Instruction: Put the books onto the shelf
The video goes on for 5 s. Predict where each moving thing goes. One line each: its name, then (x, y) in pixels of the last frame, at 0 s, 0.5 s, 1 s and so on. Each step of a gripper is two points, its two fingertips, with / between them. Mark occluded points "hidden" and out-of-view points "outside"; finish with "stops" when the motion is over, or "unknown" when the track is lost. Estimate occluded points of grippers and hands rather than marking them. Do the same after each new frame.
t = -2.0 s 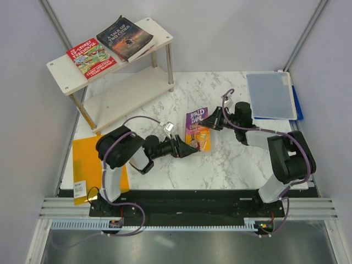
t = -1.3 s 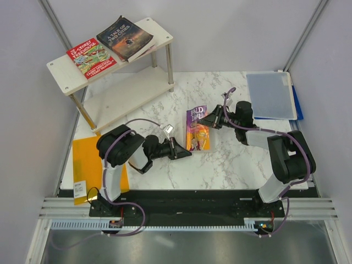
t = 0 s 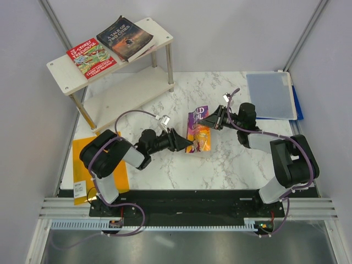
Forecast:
purple and orange Roald Dahl book: (198, 129) (198, 128) (196, 127) (193, 124) (166, 83) (131, 30) (90, 24) (85, 49) (87, 52) stops
robot's left gripper: (189, 141)/(193, 142) (191, 142)/(196, 143) (194, 143)/(194, 143) (189, 142)/(189, 142) (180, 126)/(180, 126) (147, 69)/(147, 69) (97, 53)/(97, 53) (90, 67)/(90, 67) (92, 70)/(92, 70) (92, 71)/(92, 69) (91, 68)/(91, 67)
robot's right gripper: (199, 122)/(199, 122) (198, 120)/(198, 120) (197, 120)/(197, 120) (197, 125)/(201, 127) (198, 128)/(204, 130) (196, 135)/(204, 137) stops

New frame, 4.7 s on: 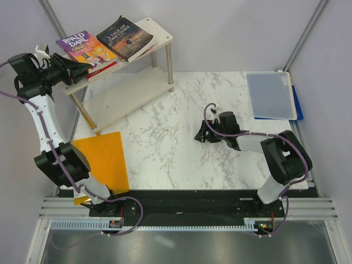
robot's left gripper: (91, 68)/(91, 65) (92, 70)/(91, 68) (87, 73)/(86, 65) (87, 73)/(85, 61) (86, 74)/(87, 63) (83, 78)/(89, 67) (79, 77)/(88, 67) (70, 74)/(80, 62) (64, 72)/(76, 63) (56, 78)/(56, 78) (68, 78)/(68, 78)

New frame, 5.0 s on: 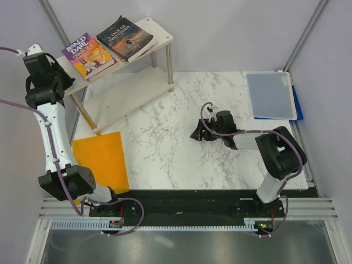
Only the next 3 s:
robot's left gripper: (68, 78)/(68, 78) (75, 71)/(75, 71) (74, 71)/(74, 71) (101, 56)/(101, 56) (165, 98)/(177, 102) (165, 127)/(181, 133) (161, 131)/(176, 134)
robot's right gripper: (191, 136)/(201, 135) (191, 136)/(200, 135) (191, 136)/(200, 135) (191, 136)/(200, 135) (190, 134)/(202, 133) (192, 130)/(206, 129) (201, 128)/(217, 128)

